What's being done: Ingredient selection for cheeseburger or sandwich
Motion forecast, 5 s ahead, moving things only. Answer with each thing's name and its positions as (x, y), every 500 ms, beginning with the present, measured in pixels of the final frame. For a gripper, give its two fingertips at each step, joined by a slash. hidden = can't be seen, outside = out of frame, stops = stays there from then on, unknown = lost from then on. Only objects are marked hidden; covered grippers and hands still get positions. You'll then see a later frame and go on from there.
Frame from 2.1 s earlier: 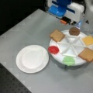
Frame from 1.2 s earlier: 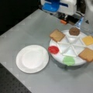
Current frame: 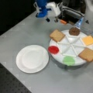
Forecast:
toy bread slice: (57, 36) (57, 36) (57, 36) (57, 36) (57, 36) (56, 36) (55, 36) (53, 35) (51, 31) (50, 34) (47, 40)
brown burger patty: (74, 31) (74, 31) (74, 31) (74, 31) (74, 31) (73, 31) (73, 31) stops
gripper: (49, 22)/(56, 22) (51, 27)/(56, 27) (52, 31)/(57, 30) (54, 34)/(59, 33) (54, 35)/(59, 34) (55, 35)/(57, 35) (55, 35)/(56, 35) (53, 34)/(54, 33) (48, 28)/(49, 28) (49, 32)/(50, 32) (44, 37)/(45, 37)

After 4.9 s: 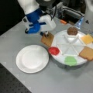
toy bread slice: (48, 40) (44, 42) (40, 45) (36, 49) (34, 52) (33, 55) (33, 56) (33, 57) (34, 58) stops
gripper: (45, 37)/(47, 37) (41, 38)/(43, 38) (39, 46)/(41, 46) (35, 47)/(36, 46) (31, 52)/(32, 52) (30, 52)/(31, 52) (31, 53)/(32, 53) (30, 53)/(31, 53) (27, 53)/(34, 53) (26, 52)/(33, 51) (26, 44)/(34, 44)

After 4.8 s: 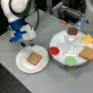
gripper: (25, 47)/(32, 47) (30, 41)/(38, 43) (42, 38)/(52, 42) (56, 35)/(67, 39) (64, 35)/(75, 40) (66, 37)/(77, 42) (66, 38)/(78, 44) (66, 39)/(77, 45) (65, 40)/(76, 45) (65, 42)/(76, 47) (65, 43)/(75, 49)

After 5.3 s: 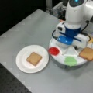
brown burger patty: hidden hidden hidden (58, 34) (56, 36) (56, 36) (56, 36) stops
toy bread slice: (88, 54) (90, 50) (90, 48) (89, 41) (88, 39) (88, 39) (88, 38) (87, 38) stops
green lettuce slice: (71, 61) (76, 61) (79, 60) (86, 57) (88, 55) (88, 54) (88, 54) stops
red tomato slice: (54, 51) (57, 54) (59, 56) (66, 60) (69, 60) (69, 60) (70, 61) (71, 61) stops
gripper: (64, 44)/(75, 49) (64, 45)/(76, 47) (63, 46)/(76, 46) (64, 48)/(76, 44) (65, 49)/(75, 44) (65, 49)/(75, 44) (66, 49)/(75, 43) (65, 48)/(75, 43) (67, 40)/(79, 36) (66, 37)/(79, 35) (62, 28)/(75, 30)

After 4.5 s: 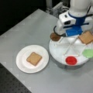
gripper: (66, 37)/(79, 35) (62, 28)/(75, 30) (55, 25)/(66, 28) (48, 26)/(59, 28) (46, 29)/(55, 30) (48, 31)/(56, 31) (49, 33)/(57, 33) (50, 34)/(57, 33) (51, 35)/(58, 34) stops

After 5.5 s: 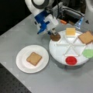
brown burger patty: (55, 37) (55, 36) (53, 36) (48, 36) (43, 38) (37, 42) (31, 49) (29, 51) (30, 53) (32, 55) (33, 55)
gripper: (53, 36)/(55, 35) (53, 36)/(53, 35) (51, 35)/(51, 35) (48, 33)/(48, 33) (43, 33)/(43, 33) (35, 41)/(36, 41) (29, 49)/(29, 49) (27, 50)/(27, 50) (28, 52)/(28, 52) (30, 54)/(30, 54) (31, 55)/(31, 55)

